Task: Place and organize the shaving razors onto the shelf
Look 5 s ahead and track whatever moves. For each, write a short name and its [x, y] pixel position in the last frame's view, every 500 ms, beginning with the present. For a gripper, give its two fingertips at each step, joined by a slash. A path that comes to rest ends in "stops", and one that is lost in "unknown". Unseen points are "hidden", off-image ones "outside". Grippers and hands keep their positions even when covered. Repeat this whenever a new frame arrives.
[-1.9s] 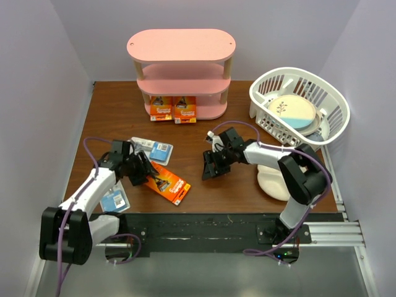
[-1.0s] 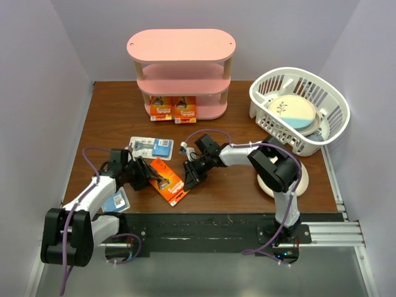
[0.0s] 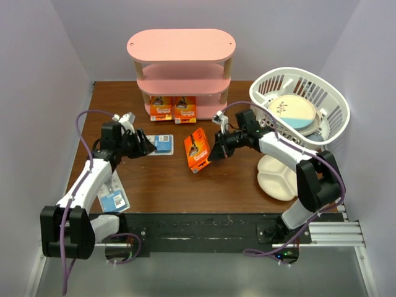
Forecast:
orange razor box: [198, 150] [206, 129] [205, 124] [207, 120] [210, 113] [206, 112] [207, 111] [208, 110] [208, 110] [207, 109] [206, 104]
robot's left gripper: [147, 150]/[155, 148] [148, 146]/[156, 144] [149, 145]/[157, 144] [149, 143]/[157, 142] [148, 141]/[156, 141] [144, 142]/[152, 141] [140, 142]/[148, 142] [143, 142]/[150, 141] [143, 138]/[149, 137] [136, 142]/[143, 141] [136, 144]/[143, 142]
robot's right gripper: [208, 159]/[208, 159] [215, 137]/[215, 137] [217, 126]/[217, 126] [219, 123]/[219, 123] [219, 115]/[220, 115] [217, 124]/[217, 124] [215, 119]/[221, 122] [223, 131]/[227, 131] [220, 131]/[220, 131] [216, 130]/[216, 130] [213, 122]/[213, 122]

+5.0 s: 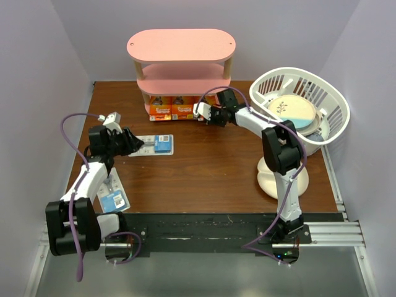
robot's left gripper: [136, 144]/[143, 142] [136, 143]/[143, 141] [147, 145]/[154, 145] [155, 139]/[162, 140] [146, 138]/[154, 139] [144, 139]/[152, 139] [145, 139]/[153, 139] [145, 139]/[153, 139] [146, 140]/[153, 140] [146, 143]/[153, 143] [146, 145]/[153, 145]
robot's right gripper: [213, 121]/[213, 121] [211, 141]/[212, 130] [197, 141]/[200, 121] [182, 126]/[188, 109] [181, 129]/[186, 113] [180, 130]/[185, 115] [180, 127]/[186, 110] [176, 124]/[182, 108] [180, 121]/[185, 109] [181, 120]/[185, 111] [177, 122]/[181, 115]

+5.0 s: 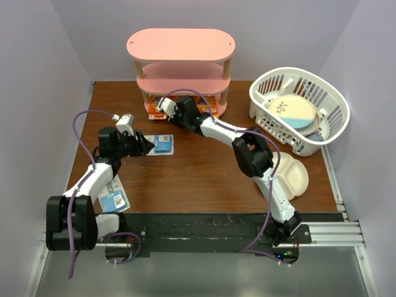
robot's right gripper: [178, 122]/[181, 114] [178, 121]/[181, 114] [178, 120]/[181, 114] [180, 119]/[182, 114] [181, 119]/[183, 114] [183, 119]/[185, 114] [183, 123]/[189, 112] [180, 122]/[186, 110] [184, 125]/[188, 114] [183, 122]/[187, 114] [180, 121]/[184, 114]

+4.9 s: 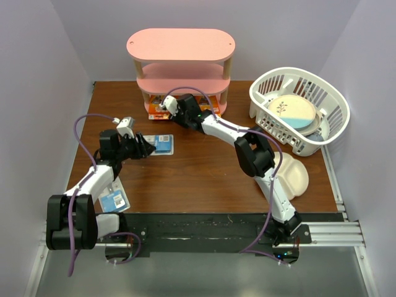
blue razor blister pack: [151, 145] [151, 145] [151, 145] [151, 145] [151, 145] [151, 146] [162, 157] [167, 160] [169, 161] [167, 151] [159, 106]
robot's left gripper: [148, 148]/[155, 147] [147, 147]/[155, 147] [147, 147]/[154, 147] [143, 148]/[151, 147] [132, 155]/[141, 150] [126, 134]/[138, 135] [133, 137]/[141, 144] [161, 152]/[163, 164] [165, 156]/[165, 161] [163, 154]/[164, 156] [153, 104]/[156, 105]
robot's right gripper: [182, 121]/[186, 114] [177, 122]/[181, 115] [176, 125]/[183, 113] [166, 132]/[173, 113] [162, 154]/[165, 137] [158, 155]/[158, 138] [182, 168]/[175, 157] [201, 159]/[195, 139] [214, 156]/[219, 137] [214, 149]/[223, 131] [212, 136]/[225, 121]

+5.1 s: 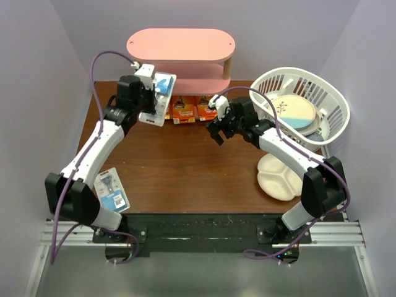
blue razor blister pack: [158, 98] [158, 86] [161, 81] [161, 80] [162, 84] [163, 84] [163, 84] [163, 82] [163, 78] stops
robot's left gripper: [153, 100]/[155, 101] [155, 91]/[157, 90] [158, 80]/[160, 80] [159, 80]/[161, 80] [158, 81]/[163, 80] [152, 94]/[152, 94] [161, 109]/[161, 109] [164, 102]/[164, 102] [164, 97]/[164, 97] [157, 99]/[163, 100] [93, 149]/[105, 150]
robot's right gripper: [212, 136]/[225, 121] [212, 136]/[225, 122] [212, 138]/[226, 124] [213, 140]/[226, 126] [213, 140]/[226, 126] [215, 138]/[224, 129] [220, 134]/[220, 134] [220, 134]/[221, 134] [220, 136]/[221, 136] [217, 138]/[223, 132] [210, 147]/[222, 133]

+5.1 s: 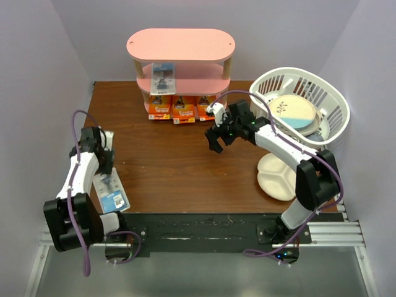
blue razor blister pack: [111, 192] [111, 192] [111, 192] [107, 194] [107, 193] [128, 180] [169, 162] [181, 170] [181, 170] [183, 168] [186, 165]
robot's left gripper: [97, 171]/[107, 172] [100, 178]/[106, 179] [105, 182]/[112, 183] [100, 184]/[107, 185] [102, 193]/[109, 194] [116, 180]/[117, 181] [174, 163]/[174, 165] [165, 146]/[168, 152] [117, 140]/[127, 142] [113, 143]/[123, 143] [114, 141]/[123, 140]
robot's right gripper: [210, 148]/[222, 134] [209, 151]/[220, 138] [209, 151]/[221, 137] [208, 149]/[219, 135] [207, 148]/[218, 135] [209, 149]/[220, 135] [227, 141]/[242, 129] [214, 153]/[223, 139] [188, 175]/[189, 161] [187, 170]/[186, 164] [194, 156]/[194, 155]

